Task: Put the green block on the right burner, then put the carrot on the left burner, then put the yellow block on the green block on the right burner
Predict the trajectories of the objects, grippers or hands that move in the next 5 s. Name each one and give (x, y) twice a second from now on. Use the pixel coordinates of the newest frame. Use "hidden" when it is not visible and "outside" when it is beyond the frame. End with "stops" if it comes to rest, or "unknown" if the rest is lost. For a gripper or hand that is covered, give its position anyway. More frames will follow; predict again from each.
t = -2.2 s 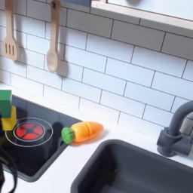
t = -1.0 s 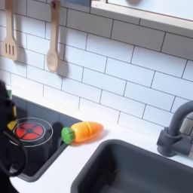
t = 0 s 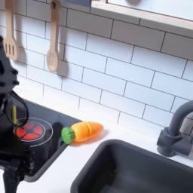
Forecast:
gripper: outside outside outside (1, 137) (5, 131) (5, 131) (5, 131) (7, 122) (6, 115) (6, 107) (6, 105)

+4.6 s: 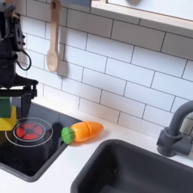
gripper: (7, 107) (6, 103) (5, 98) (5, 100) (4, 99) (0, 98) (0, 98) (1, 100) (0, 101) (1, 103) (1, 103)

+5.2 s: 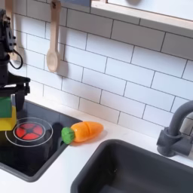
green block: (4, 103) (4, 103) (0, 103) (2, 103) (4, 104) (7, 106) (15, 114) (17, 118) (18, 125) (18, 130) (19, 132)
gripper: (1, 103) outside outside (0, 100) (3, 95) (10, 105) (16, 112) (18, 115) (19, 124) (20, 128) (21, 129)

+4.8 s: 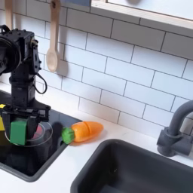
green block: (19, 131) (20, 133) (20, 134) (20, 134) (20, 134) (20, 134) (20, 134) (20, 134) (20, 134) (21, 134) (23, 135)
gripper: (21, 129) (21, 131) (22, 130) (20, 121) (20, 121) (21, 119) (24, 112) (25, 115) (24, 116) (24, 122) (27, 120)

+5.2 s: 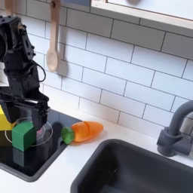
gripper: (26, 119) (29, 109) (31, 115) (35, 123) (35, 124) (39, 124) (46, 124) (53, 131) (61, 127) (66, 123) (66, 128)

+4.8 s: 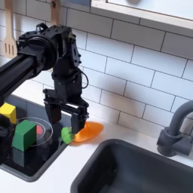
orange toy carrot: (82, 132) (81, 132) (80, 132) (79, 132) (79, 132) (78, 131) (77, 130) (70, 122) (59, 107) (45, 102) (30, 100)
gripper: (67, 124) (66, 130) (71, 134) (78, 128) (78, 126) (77, 128) (76, 131) (70, 126) (59, 108) (48, 102) (30, 98)

